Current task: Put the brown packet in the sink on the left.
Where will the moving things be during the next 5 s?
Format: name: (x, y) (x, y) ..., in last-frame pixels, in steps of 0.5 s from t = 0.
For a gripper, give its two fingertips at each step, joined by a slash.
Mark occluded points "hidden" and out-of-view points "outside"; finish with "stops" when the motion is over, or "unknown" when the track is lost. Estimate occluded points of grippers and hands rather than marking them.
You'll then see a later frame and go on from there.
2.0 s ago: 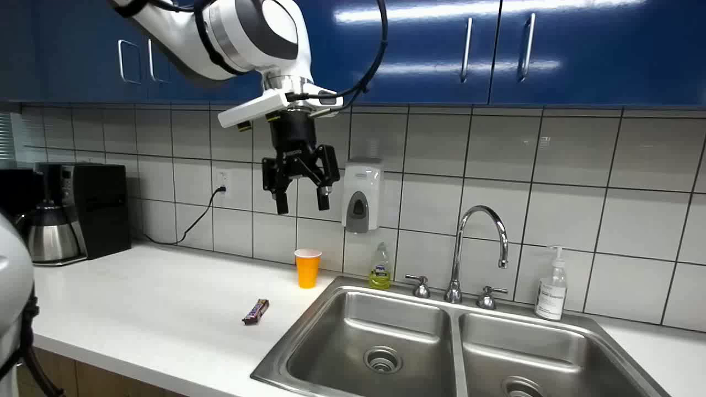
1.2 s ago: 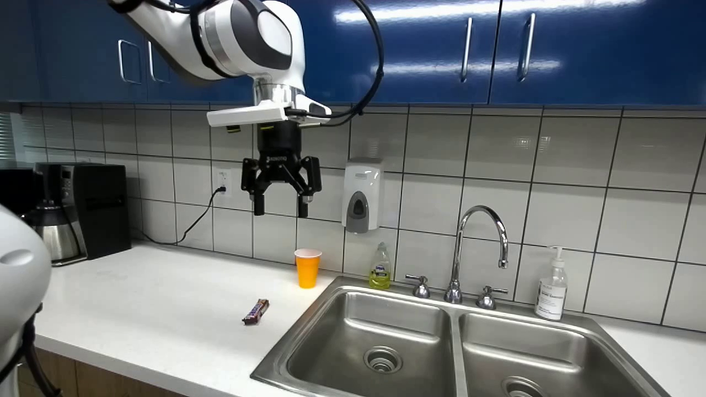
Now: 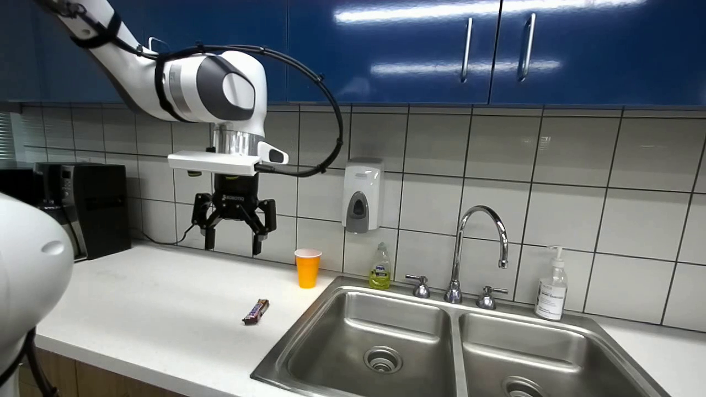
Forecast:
gripper: (257, 254)/(212, 250) (251, 279)/(207, 277) (245, 290)/(204, 289) (250, 292)/(213, 292) (261, 293)/(227, 292) (269, 297)/(237, 296) (270, 304)/(238, 303) (270, 308)/(239, 306) (269, 311)/(238, 309) (270, 311)/(239, 310) (264, 316)/(246, 315)

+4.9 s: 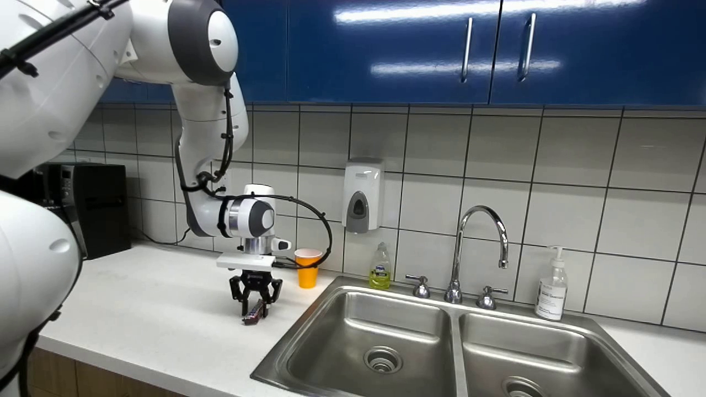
brown candy bar packet: (256, 311) (257, 311) (259, 307) (265, 298) (283, 294) (320, 299) (356, 304) (367, 331) (367, 357) (367, 376) (368, 385)
gripper: (265, 316)/(245, 315) (261, 316)/(253, 315) (264, 311)/(257, 310) (268, 301)/(261, 301) (285, 297)/(279, 297) (323, 298)/(317, 297) (360, 310)/(354, 308) (374, 341)/(368, 338) (372, 368)/(366, 364) (370, 385)/(364, 381) (370, 392)/(363, 388)

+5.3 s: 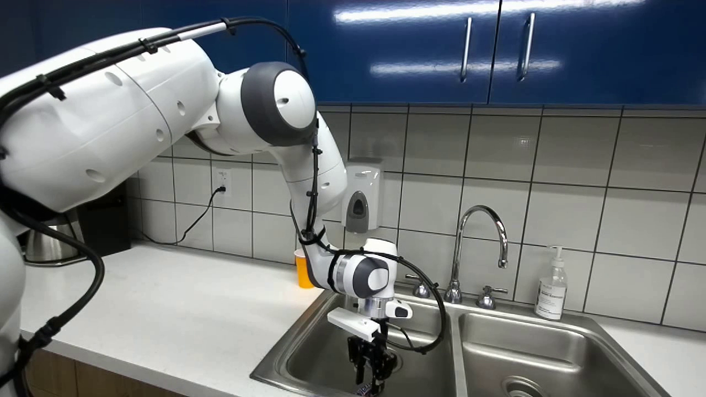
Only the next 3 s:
gripper: (375, 394)/(360, 386) (386, 381)/(358, 366) (383, 355)/(355, 343) (373, 336)/(342, 326) (362, 328)/(327, 319) (343, 322)/(306, 314) (333, 326)/(292, 319)

